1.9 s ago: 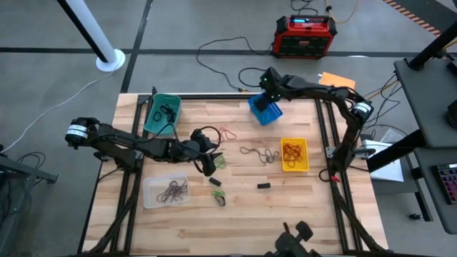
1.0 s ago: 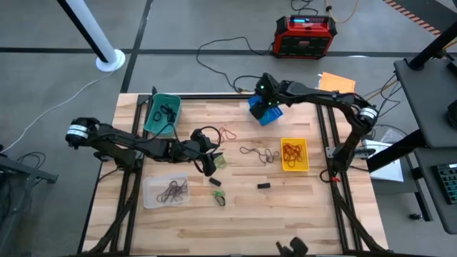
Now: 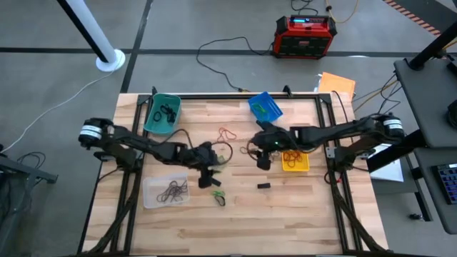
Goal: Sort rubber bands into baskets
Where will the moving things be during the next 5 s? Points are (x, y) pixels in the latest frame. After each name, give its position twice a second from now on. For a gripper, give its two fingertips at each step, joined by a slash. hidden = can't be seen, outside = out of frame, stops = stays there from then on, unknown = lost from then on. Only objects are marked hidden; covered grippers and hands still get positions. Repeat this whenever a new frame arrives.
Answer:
green rubber band: (221, 163) (221, 163) (221, 163) (221, 163) (223, 160) (229, 154) (231, 155) (232, 155) hidden hidden hidden
robot's left gripper: (221, 165)/(221, 172) (219, 168)/(220, 173) (217, 164)/(217, 168) (217, 165)/(217, 167) (221, 164)/(221, 164) (229, 156)/(229, 156) (232, 159)/(232, 159) (231, 158)/(231, 158) (228, 149)/(230, 155) stops
robot's right gripper: (249, 151)/(250, 143) (248, 155)/(249, 146) (248, 155)/(248, 146) (248, 154)/(249, 145) (248, 154)/(249, 145) (245, 155)/(246, 146) (234, 159)/(234, 149) (230, 155)/(230, 154) (239, 138)/(239, 138) (259, 101)/(259, 101) (265, 102)/(267, 101)

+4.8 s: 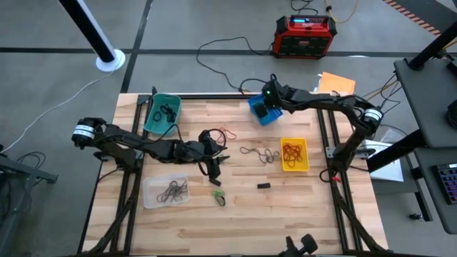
red rubber band: (227, 135) (227, 135) (227, 135) (227, 135) (227, 135) (227, 135) (228, 135) (229, 139) (230, 145) (232, 151) (232, 152)
robot's left gripper: (227, 149)/(229, 156) (227, 149)/(229, 156) (224, 146)/(227, 152) (220, 135)/(224, 139) (223, 132)/(226, 136) (218, 129)/(222, 133) (220, 136)/(220, 136) (228, 143)/(228, 143) (232, 150)/(232, 150) stops
robot's right gripper: (265, 101)/(266, 101) (264, 103)/(268, 100) (255, 122)/(260, 117) (260, 131)/(264, 124) (259, 137)/(262, 131) (258, 138)/(262, 132) (259, 139)/(262, 132) (258, 140)/(261, 133) (256, 142)/(258, 135) (242, 151)/(244, 143) (233, 154)/(234, 146)

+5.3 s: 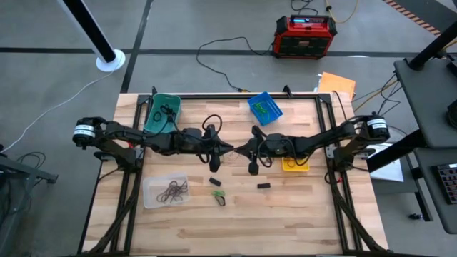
red rubber band: (232, 153) (245, 155) (280, 148) hidden hidden (291, 152) stops
brown rubber band: hidden (253, 153) (253, 153) (253, 153) (253, 153) (253, 153) (253, 153) (253, 153) (254, 154) (249, 156) (235, 159)
robot's left gripper: (233, 148)/(234, 149) (231, 145)/(233, 151) (231, 144)/(233, 151) (231, 144)/(233, 151) (231, 144)/(233, 151) (237, 145)/(239, 153) (250, 147)/(251, 154) (249, 149)/(249, 155) (250, 152)/(250, 152) (251, 153)/(251, 153) (243, 153)/(243, 153)
robot's right gripper: (234, 151)/(234, 150) (248, 150)/(248, 150) (283, 140)/(283, 140) (297, 145)/(297, 145) (293, 146)/(296, 142) (278, 146)/(282, 140) (271, 148)/(275, 140) (270, 150)/(274, 143) (265, 150)/(268, 142) (262, 151)/(265, 143) (260, 151)/(263, 142)

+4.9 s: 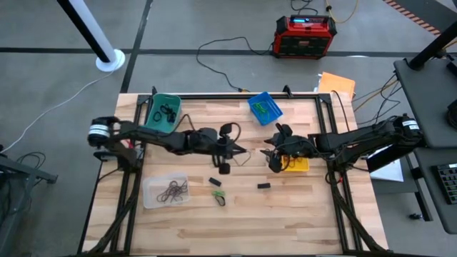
brown rubber band: (242, 158) (217, 162) (183, 177) (176, 183) (176, 185) hidden (172, 186) stops
robot's left gripper: (246, 151)/(246, 151) (217, 163)/(217, 163) (178, 171)/(178, 171) (156, 181)/(156, 181) (172, 189)/(172, 189) (170, 186)/(170, 186) (185, 175)/(186, 181) (217, 158)/(217, 164) (223, 157)/(223, 162) (221, 159)/(221, 163) (221, 163)/(221, 163)

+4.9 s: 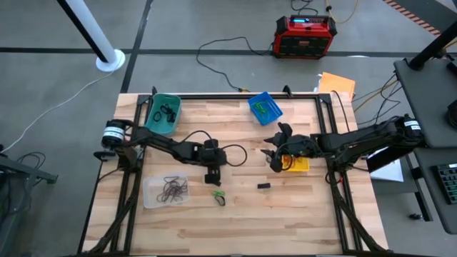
green rubber band: hidden (232, 158) (232, 157) (233, 157) hidden hidden hidden hidden hidden hidden (259, 106)
robot's left gripper: (221, 163)/(221, 163) (232, 158)/(232, 158) (232, 156)/(232, 156) (232, 157)/(232, 157) (229, 150)/(230, 154) (227, 147)/(229, 154) (226, 148)/(228, 155) (226, 148)/(228, 155) (222, 168)/(221, 175) (216, 179)/(215, 186) (218, 178)/(217, 186)
robot's right gripper: (261, 150)/(263, 142) (259, 151)/(261, 142) (243, 156)/(244, 147) (233, 155)/(233, 151) (240, 143)/(240, 143) (261, 104)/(261, 104) (264, 100)/(264, 100) (262, 103)/(266, 100) (261, 109)/(265, 105) (254, 120)/(259, 115) (252, 127)/(256, 122)

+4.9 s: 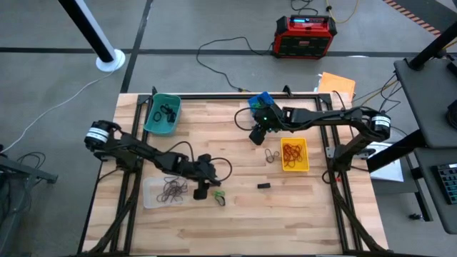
thick black band: (215, 181) hidden hidden hidden hidden hidden hidden hidden hidden (159, 129) (159, 129)
robot's left gripper: (217, 178)/(216, 185) (216, 180)/(216, 185) (209, 169)/(209, 169) (173, 117)/(173, 117) (158, 112)/(161, 113) (169, 116)/(175, 120) (194, 130)/(198, 137) (198, 132)/(202, 139) (201, 134)/(205, 141) (213, 145)/(215, 153) (229, 164)/(228, 172)
robot's right gripper: (252, 127)/(256, 122) (253, 128)/(256, 122) (253, 128)/(257, 123) (252, 128)/(256, 122) (251, 127)/(255, 122) (254, 137)/(257, 131) (268, 180)/(267, 173) (267, 186)/(267, 179) (266, 190)/(266, 185) (257, 182)/(257, 182) (230, 172)/(230, 172)

